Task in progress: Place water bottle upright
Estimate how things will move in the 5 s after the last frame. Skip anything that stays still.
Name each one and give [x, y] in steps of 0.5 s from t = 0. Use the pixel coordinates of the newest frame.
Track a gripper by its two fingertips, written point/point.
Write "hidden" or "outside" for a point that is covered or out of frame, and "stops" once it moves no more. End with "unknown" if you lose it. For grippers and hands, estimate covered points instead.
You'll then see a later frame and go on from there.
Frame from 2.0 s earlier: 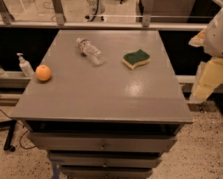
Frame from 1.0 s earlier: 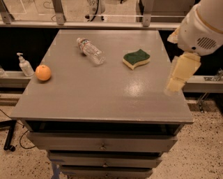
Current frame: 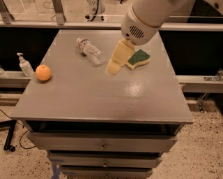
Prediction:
robot gripper with yellow fingers: [109, 74]/[127, 30] [108, 73]/[127, 29] [99, 67]/[120, 29] [89, 59]/[110, 26] [84, 51]/[104, 24] [78, 46]/[102, 23] [75, 43]/[102, 24] [72, 43]/[104, 28] [70, 44]/[102, 29] [70, 47]/[100, 31] [73, 51]/[101, 34]

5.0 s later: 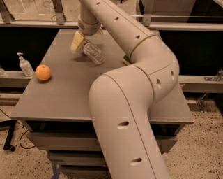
clear plastic water bottle: [91, 52] [91, 52] [91, 52] [92, 51] [94, 49] [95, 44] [98, 37] [100, 34] [101, 38] [103, 43] [109, 41]
robot gripper with yellow fingers: [73, 51]/[101, 34] [73, 52]/[101, 35] [73, 55]/[99, 37] [78, 55]/[96, 40] [84, 51]/[93, 43] [84, 45]/[94, 37] [85, 37]/[97, 30] [87, 31]/[98, 24] [87, 34]/[98, 27] [90, 39]/[100, 31] [98, 36]/[108, 30]

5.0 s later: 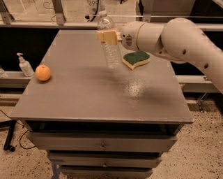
clear plastic water bottle: [109, 41] [114, 40] [114, 41] [116, 43] [122, 46] [125, 49] [126, 55] [126, 59] [126, 61] stops
robot gripper with yellow fingers: [98, 36]/[108, 30] [103, 35]/[113, 29] [104, 36]/[114, 29] [107, 37]/[118, 31] [113, 41]/[125, 34] [116, 45]/[129, 37] [118, 52]/[130, 44] [117, 57]/[130, 47] [118, 59]/[130, 49] [118, 61]/[131, 49] [119, 67]/[135, 46]

